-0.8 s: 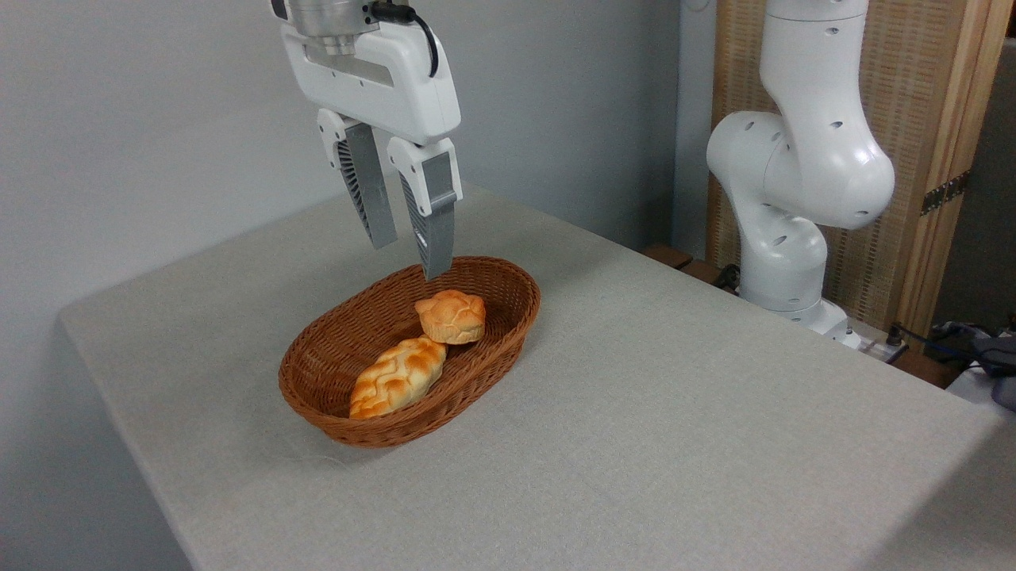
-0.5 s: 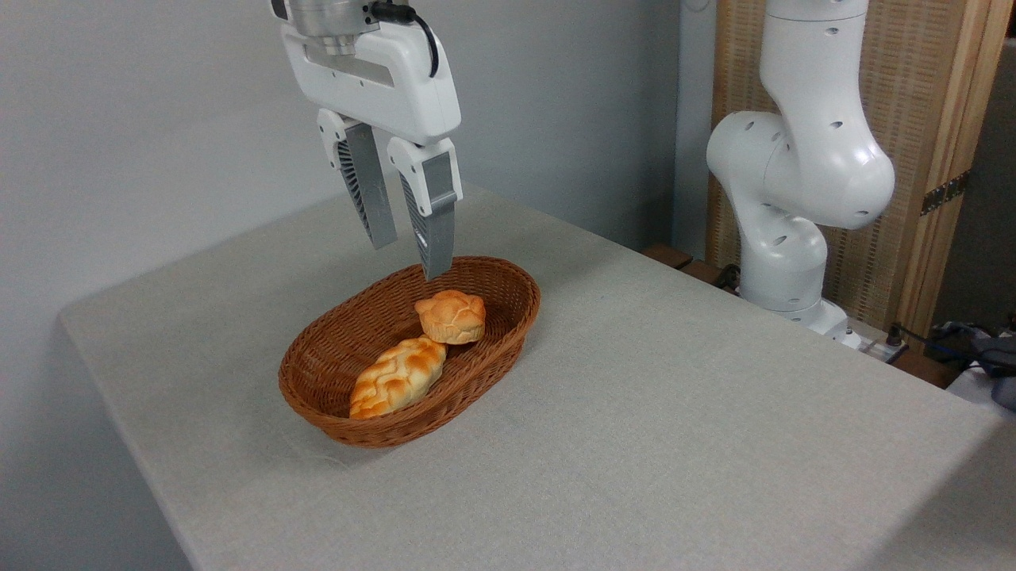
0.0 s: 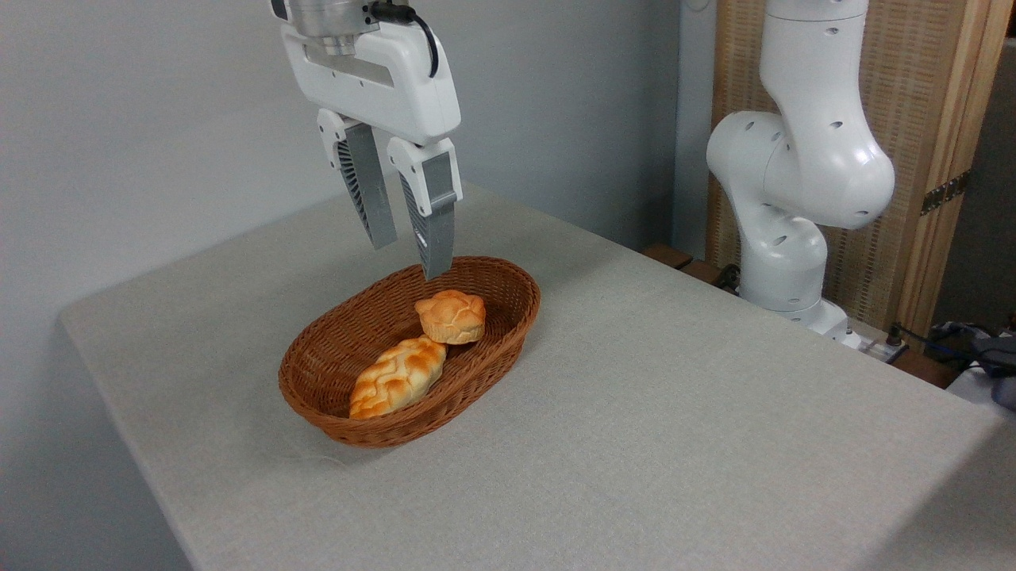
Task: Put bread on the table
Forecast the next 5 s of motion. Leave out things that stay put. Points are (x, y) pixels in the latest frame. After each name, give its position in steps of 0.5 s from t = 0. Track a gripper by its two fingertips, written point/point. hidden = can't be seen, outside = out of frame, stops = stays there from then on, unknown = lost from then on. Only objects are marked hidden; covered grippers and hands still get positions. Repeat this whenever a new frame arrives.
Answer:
long golden bread loaf: (397, 379) (397, 379) (396, 380) (394, 380) (392, 379) (388, 377) (387, 371) (372, 367) (362, 373) (364, 392) (354, 430)
robot gripper: (384, 244)/(437, 274) (375, 239)/(416, 274) (380, 287)/(415, 322) (384, 335)/(413, 370) (389, 369)/(411, 399) (391, 376)/(407, 399) (387, 370)/(402, 389) (369, 365)/(384, 383) (358, 369)/(372, 388) (362, 387)/(375, 408) (371, 398)/(382, 423)

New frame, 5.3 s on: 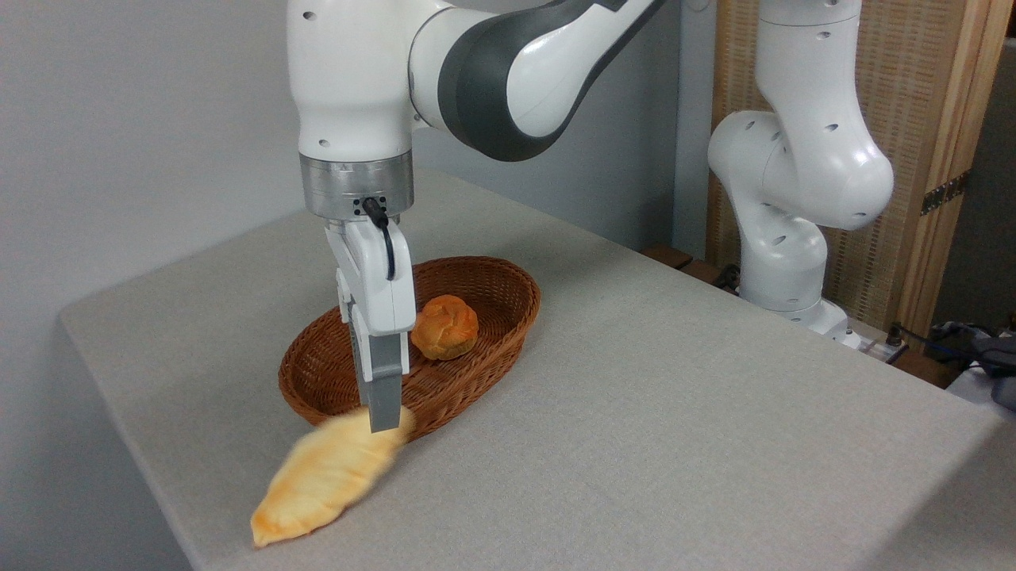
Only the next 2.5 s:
robot gripper: (371, 401)/(384, 430) (371, 401)/(386, 430) (322, 347)/(362, 387) (351, 283)/(406, 318) (375, 246)/(432, 280) (373, 244)/(427, 279)

